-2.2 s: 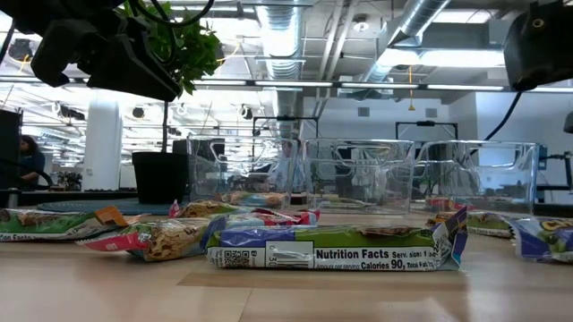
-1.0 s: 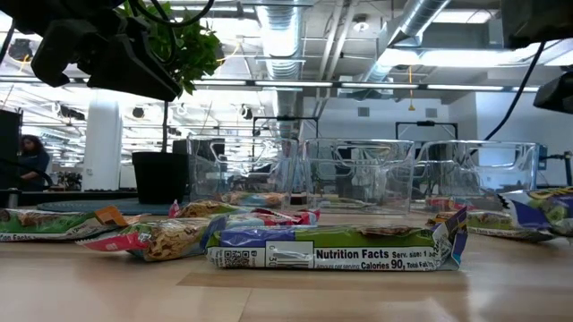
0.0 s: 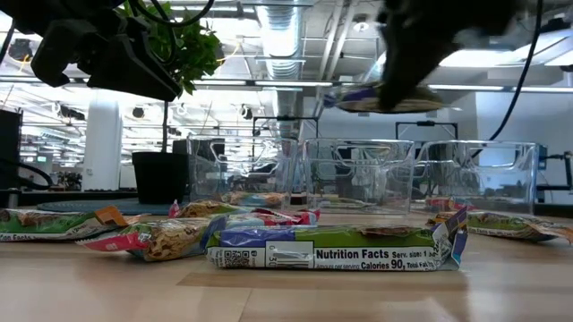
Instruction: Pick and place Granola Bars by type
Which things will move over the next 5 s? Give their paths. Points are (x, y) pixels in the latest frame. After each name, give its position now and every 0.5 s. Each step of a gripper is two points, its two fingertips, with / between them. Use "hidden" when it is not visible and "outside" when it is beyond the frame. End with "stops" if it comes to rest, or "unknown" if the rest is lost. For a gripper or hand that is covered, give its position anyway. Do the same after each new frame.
green and purple granola bar: (385, 99) (360, 110) (344, 128) (347, 152) (351, 173) (347, 191) (342, 200) stops
robot's left gripper: (182, 93)/(177, 98) (180, 95)/(175, 101) (176, 101)/(170, 107) (176, 102)/(170, 107) (175, 102)/(170, 108) (175, 102)/(170, 108) (175, 103)/(169, 109) (172, 106)/(165, 112) (171, 108)/(163, 114) (167, 112)/(159, 118) (167, 112)/(159, 118)
robot's right gripper: (385, 109)/(383, 107) (340, 104)/(343, 102) (345, 126)/(349, 125) (340, 160)/(343, 158) (343, 176)/(347, 174) (343, 176)/(349, 173) (356, 115)/(363, 112) (360, 65)/(358, 64) (276, 111)/(273, 106) (234, 134)/(233, 133) (225, 171)/(224, 166)

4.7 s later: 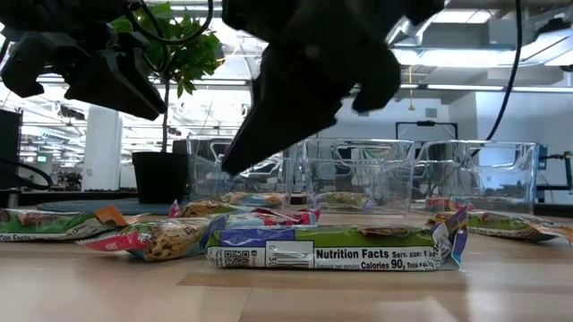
red and blue granola bar: (240, 214) (240, 214) (241, 214) (247, 214) (251, 214) (264, 212) (276, 182) (319, 138) (369, 90) (398, 50) (441, 61)
red and blue granola bar: (199, 235) (199, 235) (200, 235) (211, 232) (218, 231) (223, 231) stops
robot's right gripper: (229, 163)/(228, 161) (223, 180)/(224, 175) (228, 211)/(231, 202) (252, 227)/(254, 219) (255, 227)/(256, 221) (263, 221)/(262, 215) (271, 189)/(268, 183) (309, 158)/(307, 152) (373, 101)/(370, 94) (387, 56)/(385, 50) (438, 65)/(439, 60)

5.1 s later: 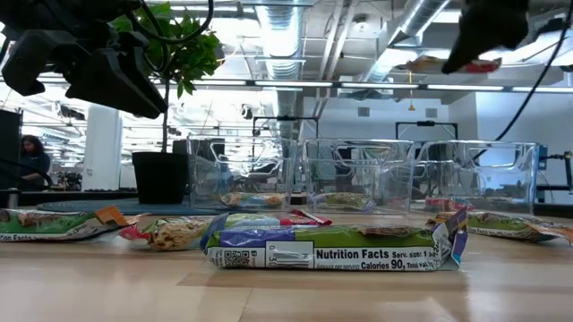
red and blue granola bar: (450, 65) (448, 104) (445, 143) (445, 165) (444, 175) (442, 192) stops
green and orange granola bar: (47, 224) (47, 224) (47, 224) (47, 224) (47, 224) (47, 224) (47, 224) (47, 224) (47, 224) (47, 224) (57, 219)
robot's left gripper: (169, 110)/(161, 116) (172, 107)/(164, 112) (171, 107)/(163, 113) (171, 108)/(163, 113) (170, 108)/(162, 113) (171, 108)/(162, 113) (170, 104)/(158, 106) (133, 136)/(108, 133) (110, 170)/(68, 164) (115, 178)/(55, 170) (95, 237)/(21, 242)
robot's right gripper: (445, 71)/(446, 67) (438, 115)/(442, 112) (428, 149)/(436, 147) (425, 173)/(432, 171) (425, 174)/(433, 171) (422, 167)/(436, 162) (417, 96)/(425, 100) (456, 29)/(448, 33) outside outside outside

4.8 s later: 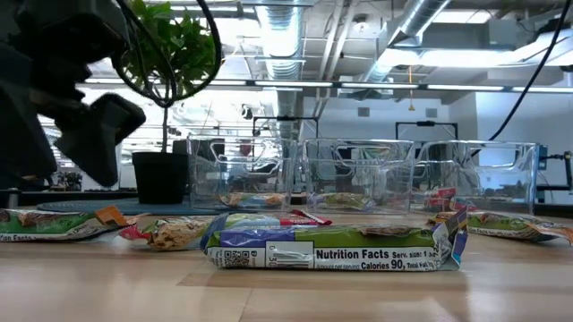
green and orange granola bar: (47, 224) (64, 215) (52, 224) (53, 224) (53, 224) (53, 224) (54, 224) (54, 224) (58, 221) (66, 214) (74, 208)
robot's left gripper: (110, 191)/(48, 183) (90, 252)/(9, 262) (77, 264)/outside (82, 253)/(9, 276) (82, 252)/(9, 275) (80, 253)/(5, 276) (71, 256)/(9, 275) (67, 256)/(12, 273) (65, 239)/(23, 249) (68, 237)/(29, 246) (82, 228)/(47, 237)
robot's right gripper: outside outside (484, 0)/(476, 4) stops

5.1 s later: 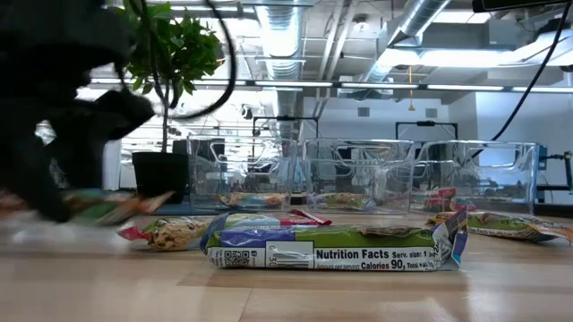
green and orange granola bar: (76, 207) (179, 128) (244, 104) (252, 133) (256, 156) (260, 179) (255, 195) (251, 199) stops
robot's left gripper: (102, 213)/(71, 222) (207, 114)/(199, 124) (254, 107)/(257, 115) (257, 136)/(262, 140) (251, 143)/(257, 147) (251, 142)/(259, 148) (252, 141)/(259, 148) (257, 86)/(258, 90) (193, 64)/(182, 77) (179, 81)/(167, 97) (179, 82)/(167, 97)
robot's right gripper: (485, 4)/(476, 7) (485, 4)/(476, 7) (485, 4)/(476, 7) (485, 4)/(476, 7) (485, 4)/(476, 7) (485, 4)/(476, 7) (485, 10)/(476, 12) (475, 27)/(468, 32) (425, 50)/(422, 57) (355, 73)/(341, 78) (315, 136)/(296, 139)

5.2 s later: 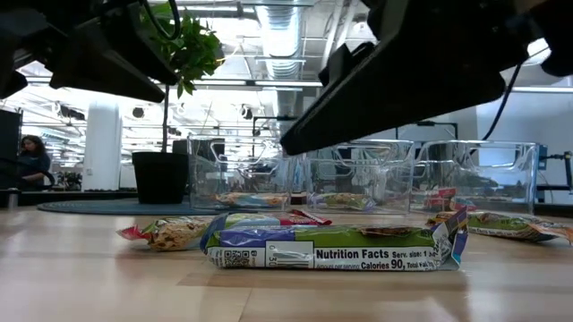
green and purple granola bar: (334, 247) (334, 247) (337, 243) (345, 241) (353, 236) (361, 231) (369, 226) (362, 159) (356, 91) (353, 69) (354, 117)
robot's right gripper: (305, 140)/(289, 145) (332, 210)/(313, 207) (332, 253)/(317, 245) (350, 271)/(335, 262) (352, 271)/(339, 264) (351, 261)/(337, 253) (373, 239)/(356, 231) (353, 139)/(345, 134) (306, 39)/(310, 38) (336, 83)/(342, 81) (348, 122)/(355, 119)

